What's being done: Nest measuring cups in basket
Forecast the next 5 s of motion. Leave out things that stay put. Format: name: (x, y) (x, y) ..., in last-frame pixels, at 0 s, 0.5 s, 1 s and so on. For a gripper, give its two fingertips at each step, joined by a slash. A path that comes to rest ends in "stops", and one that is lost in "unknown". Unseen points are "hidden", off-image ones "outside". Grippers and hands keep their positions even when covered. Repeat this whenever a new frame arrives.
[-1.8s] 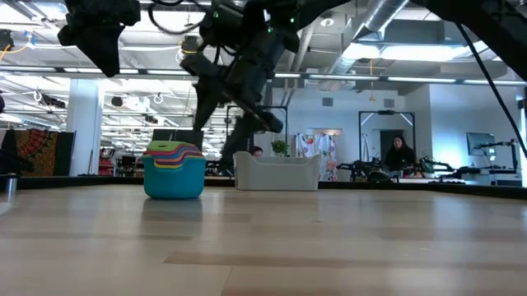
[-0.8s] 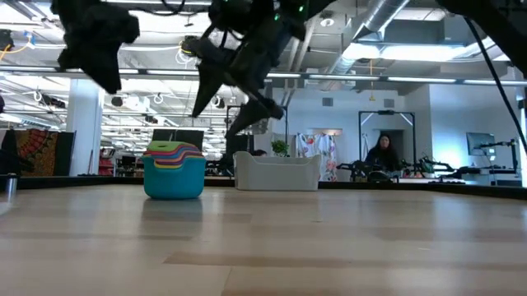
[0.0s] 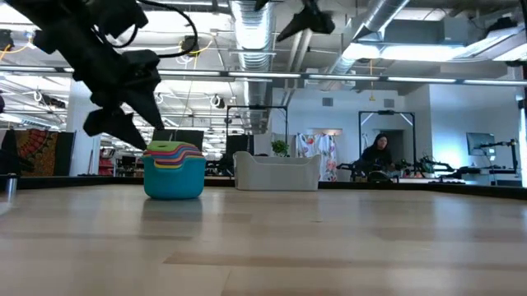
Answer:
stack of colorful nested measuring cups: (174, 171) (175, 171) (193, 170) (207, 160) (231, 137) (263, 130) (274, 139) (275, 159) (275, 172) stops
robot's left gripper: (146, 146)/(161, 128) (159, 175)/(174, 158) (164, 195)/(176, 183) (180, 186)/(186, 180) (228, 131)/(234, 124) (255, 106)/(262, 102) (254, 135)/(261, 131) (254, 147)/(262, 144) (252, 157)/(260, 154) (250, 138)/(259, 135) (269, 50)/(273, 45)
robot's right gripper: (254, 13)/(276, 44) outside/(288, 23) outside/(294, 22) outside/(310, 16) outside/(358, 0) outside outside outside outside outside outside

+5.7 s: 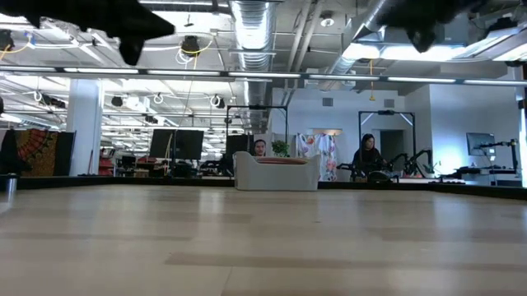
robot's left gripper: (179, 30)/(179, 30) (136, 57)/(136, 57) (127, 58)/(127, 58) (128, 70)/(128, 70) (140, 86)/(140, 86) (141, 90)/(141, 90) stops
robot's right gripper: (380, 27)/(380, 30) (388, 26)/(388, 26) (406, 49)/(406, 49) (419, 68)/(419, 68) (420, 69)/(418, 72) (405, 80)/(405, 85) stops

